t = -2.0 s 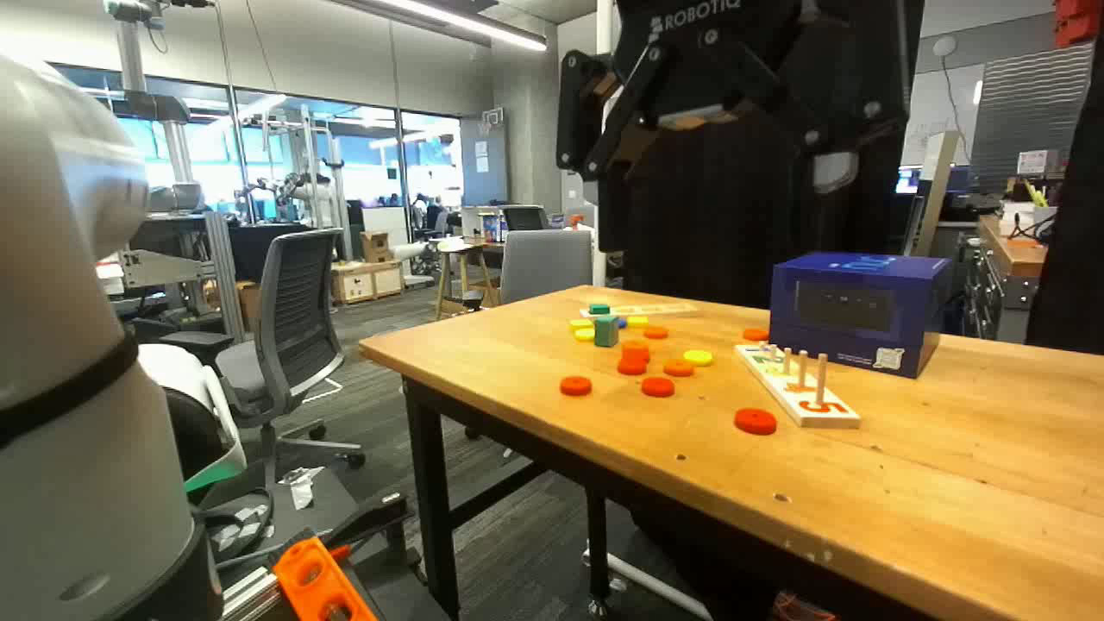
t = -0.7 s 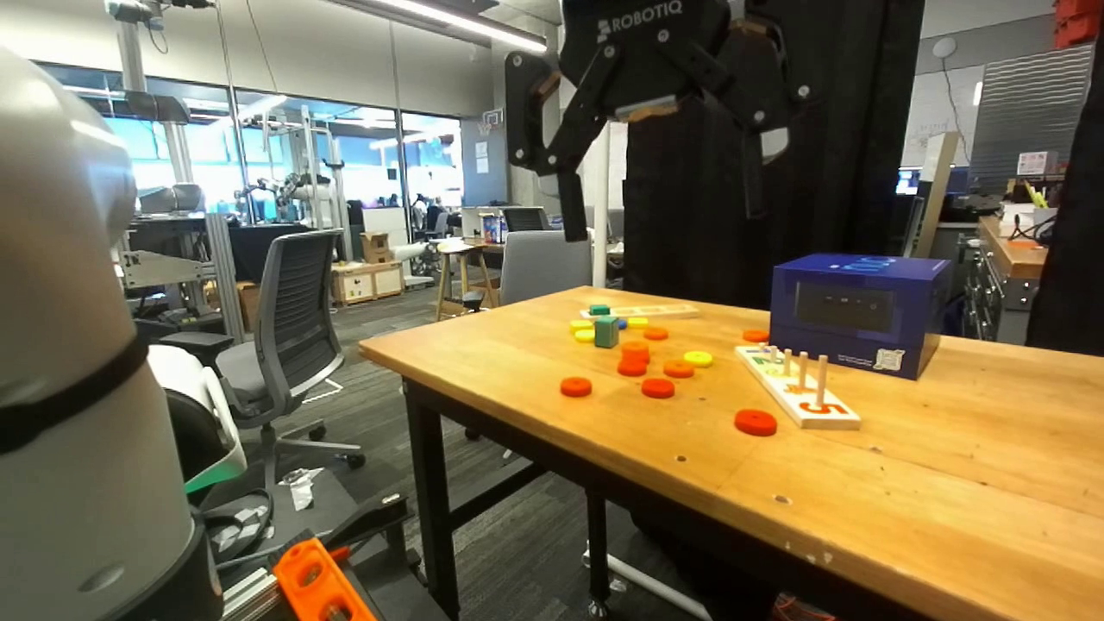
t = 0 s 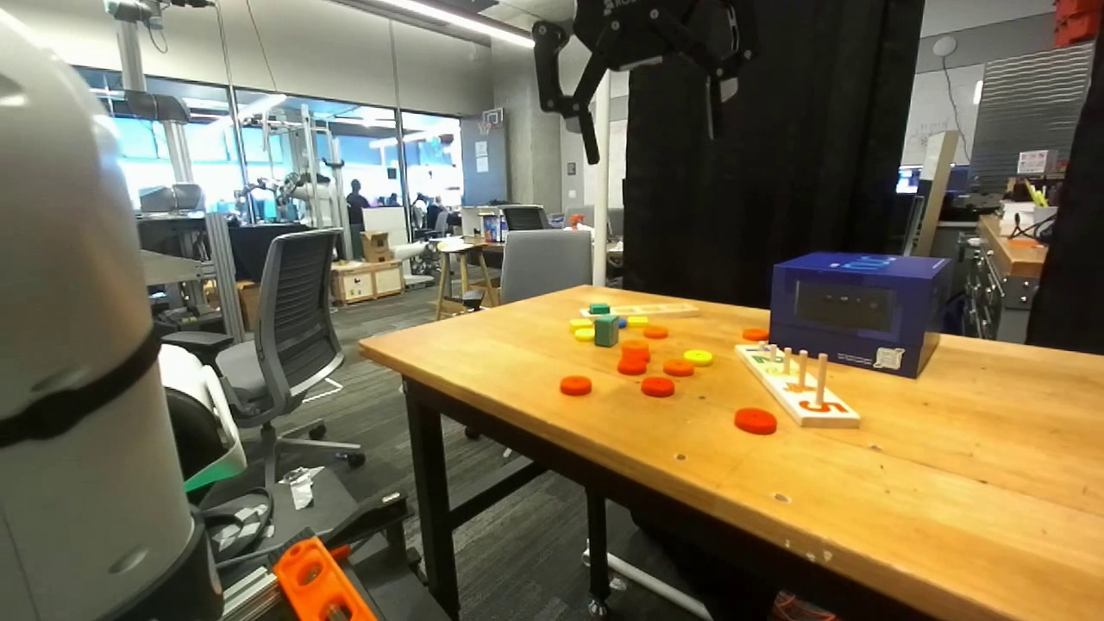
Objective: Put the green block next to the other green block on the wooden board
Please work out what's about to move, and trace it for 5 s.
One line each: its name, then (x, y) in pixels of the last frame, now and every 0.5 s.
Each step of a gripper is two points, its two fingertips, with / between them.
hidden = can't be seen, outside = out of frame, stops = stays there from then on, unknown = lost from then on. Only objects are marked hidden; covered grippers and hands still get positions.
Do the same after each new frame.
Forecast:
green block: (605, 331) (605, 331) (605, 331) (605, 331) (605, 331) (605, 331) (605, 331) (605, 331) (605, 330) (604, 319) (600, 293)
gripper: (717, 137)/(603, 163) (679, 142)/(591, 149) (662, 210)/(589, 209) (688, 267)/(619, 264) (687, 291)/(624, 284) (662, 299)/(603, 287) (638, 320)/(583, 306) (627, 339)/(576, 324) (616, 340)/(594, 333) (616, 332)/(597, 327) (607, 300)/(589, 297)

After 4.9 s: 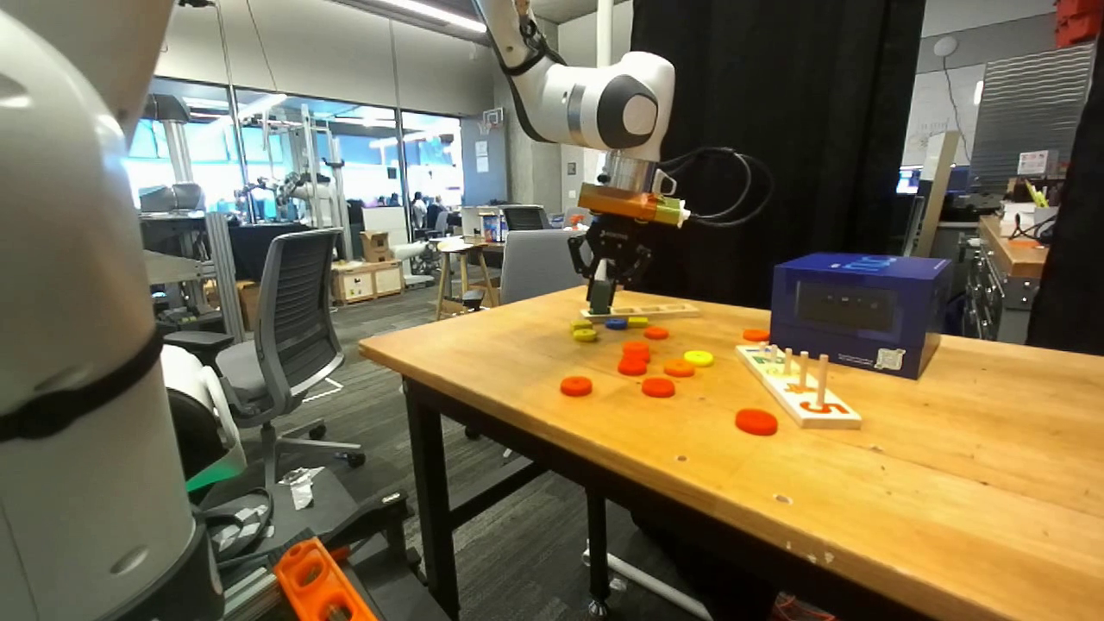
green block: (600, 297) (596, 273) (612, 274) (621, 284) (624, 293) (628, 300) stops
gripper: (609, 304)/(591, 300) (604, 280)/(587, 279) (620, 277)/(603, 278) (627, 289)/(611, 291) (632, 298)/(616, 299) (637, 305)/(621, 306) (641, 308)/(620, 309) (652, 304)/(607, 306) (646, 287)/(602, 290) (647, 226)/(602, 233) (697, 154)/(638, 168)

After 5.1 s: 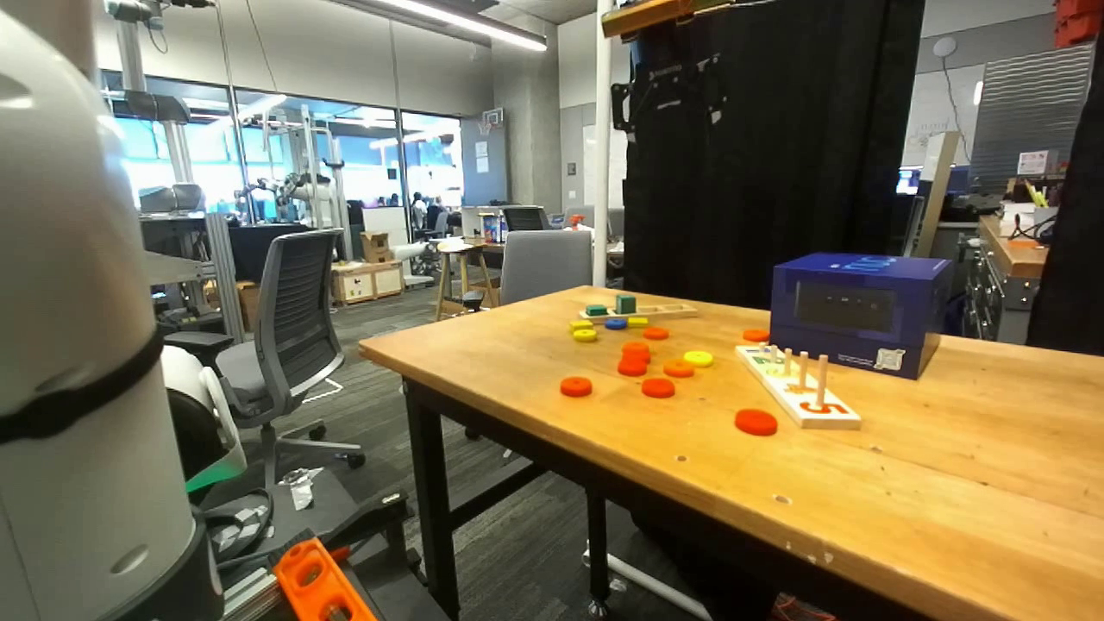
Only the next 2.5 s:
gripper: (711, 141)/(647, 157) (761, 147)/(672, 165) (737, 203)/(632, 210) (667, 160)/(565, 170) (640, 151)/(542, 160) (640, 154)/(542, 162)

